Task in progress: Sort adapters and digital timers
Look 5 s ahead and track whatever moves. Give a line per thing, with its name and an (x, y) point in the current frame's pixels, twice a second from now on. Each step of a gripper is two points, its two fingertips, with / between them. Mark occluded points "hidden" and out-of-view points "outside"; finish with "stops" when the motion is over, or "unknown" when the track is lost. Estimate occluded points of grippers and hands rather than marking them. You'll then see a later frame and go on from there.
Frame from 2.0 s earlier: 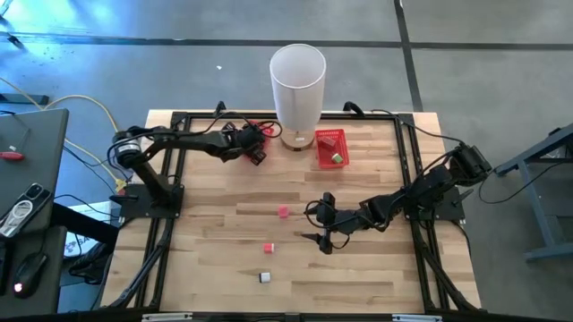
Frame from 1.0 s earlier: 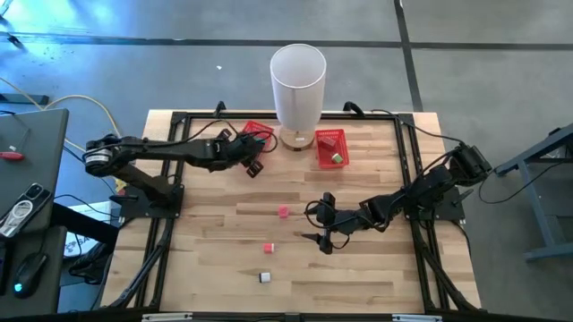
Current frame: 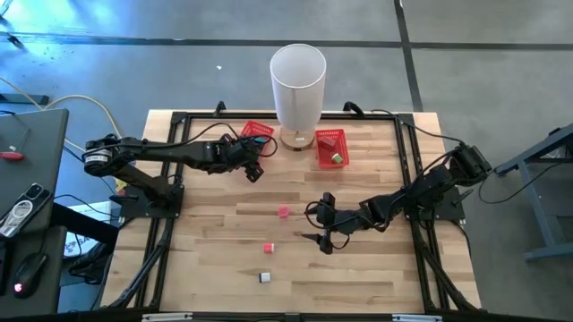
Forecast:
robot's left gripper: (246, 147)/(257, 159) (250, 154)/(258, 170) (241, 186)/(245, 205) (244, 214)/(243, 233) (243, 218)/(242, 236) (242, 220)/(241, 238) (241, 220)/(239, 238) (242, 221)/(241, 238) (248, 224)/(247, 241) (257, 230)/(254, 248) (256, 234)/(253, 252)

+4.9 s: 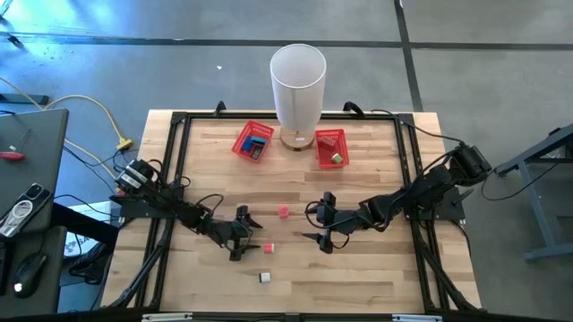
robot's left gripper: (257, 234)/(253, 251) (255, 237)/(252, 255) (256, 239)/(252, 256) (262, 242)/(258, 260) (266, 240)/(262, 257) (269, 238)/(265, 256) (272, 234)/(270, 252) (272, 236)/(271, 247) stops

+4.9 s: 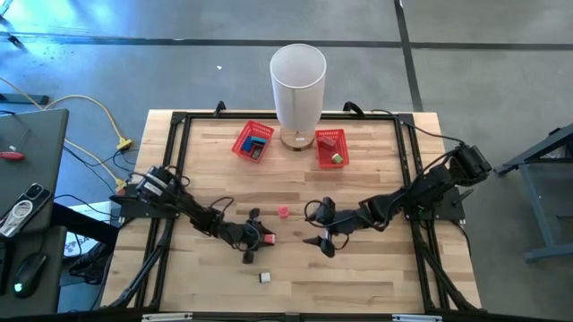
pink and white adapter: (269, 239) (273, 234) (277, 229) (280, 226) (285, 225) (287, 225) (287, 227) (287, 228) (288, 231) (289, 236) (292, 241)
robot's left gripper: (271, 238)/(271, 245) (270, 230)/(269, 237) (279, 221)/(279, 229) (286, 220)/(286, 227) (291, 218)/(291, 225) (293, 217)/(294, 224) (293, 220)/(293, 227) (292, 221)/(292, 230) (286, 216)/(287, 224) (283, 233)/(285, 241) (289, 235)/(291, 245)
robot's right gripper: (304, 240)/(305, 221) (300, 237)/(304, 222) (289, 234)/(293, 221) (285, 229)/(289, 215) (285, 235)/(286, 219) (286, 235)/(286, 224) (286, 233)/(286, 227) (286, 234)/(286, 228) (286, 235)/(286, 229) (288, 245)/(286, 239) (291, 249)/(288, 243)

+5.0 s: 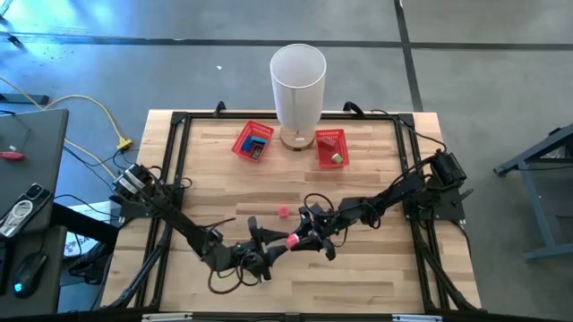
pink and white adapter: (292, 241) (292, 241) (287, 241) (282, 248) (283, 240) (288, 235) (292, 232) (294, 229) (296, 227) (298, 225) (300, 223)
robot's left gripper: (289, 235)/(291, 245) (290, 236)/(292, 244) (284, 237)/(286, 244) (279, 239)/(281, 247) (281, 236)/(282, 244) (287, 230)/(288, 238) (290, 229)/(291, 237) (294, 226)/(294, 234) (295, 223)/(296, 231) (298, 221)/(299, 229) (299, 219)/(299, 227)
robot's right gripper: (291, 249)/(288, 243) (292, 250)/(288, 243) (294, 256)/(289, 247) (295, 256)/(290, 246) (301, 248)/(299, 237) (300, 240)/(299, 229) (300, 241)/(299, 229) (298, 235)/(298, 219) (299, 232)/(299, 218) stops

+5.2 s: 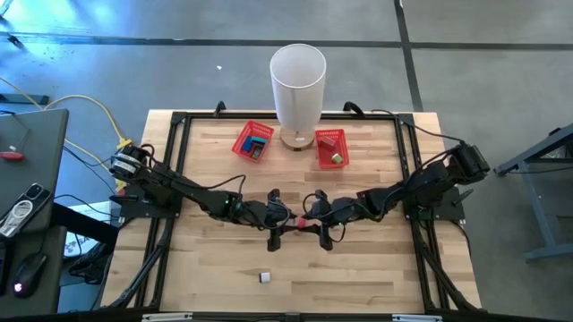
pink and white adapter: (300, 223) (300, 223) (301, 223) (302, 224) (309, 224) (321, 215) (340, 186) (346, 164) (336, 158) (329, 158) hidden
robot's right gripper: (299, 230)/(299, 223) (299, 230)/(299, 223) (300, 230)/(299, 223) (301, 231)/(300, 224) (311, 231)/(312, 224) (322, 220)/(324, 214) (338, 191)/(342, 186) (344, 170)/(349, 166) (336, 156)/(341, 152) (328, 158)/(333, 154) (327, 159)/(334, 153)

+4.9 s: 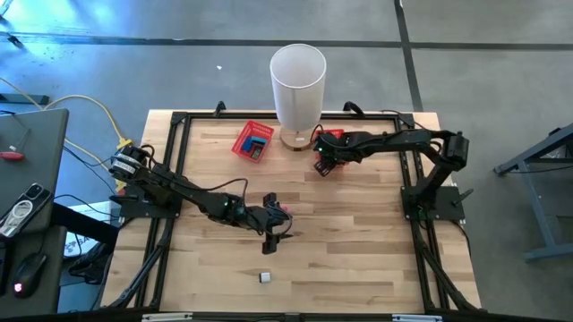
robot's left gripper: (292, 218)/(293, 236) (291, 218)/(292, 236) (290, 222)/(290, 239) (286, 227)/(285, 244) (281, 229)/(281, 246) (276, 237)/(274, 254) (257, 235)/(254, 251) (257, 232)/(255, 248) (258, 236)/(255, 252) (266, 224)/(266, 240) (271, 213)/(273, 228)
robot's right gripper: (328, 159)/(335, 153) (323, 156)/(330, 150) (320, 165)/(326, 158) (329, 201)/(334, 192) (346, 221)/(349, 211) (343, 225)/(346, 214) (336, 228)/(339, 217) (331, 229)/(334, 218) (330, 225)/(333, 214) (327, 224)/(330, 213) (321, 228)/(324, 217)

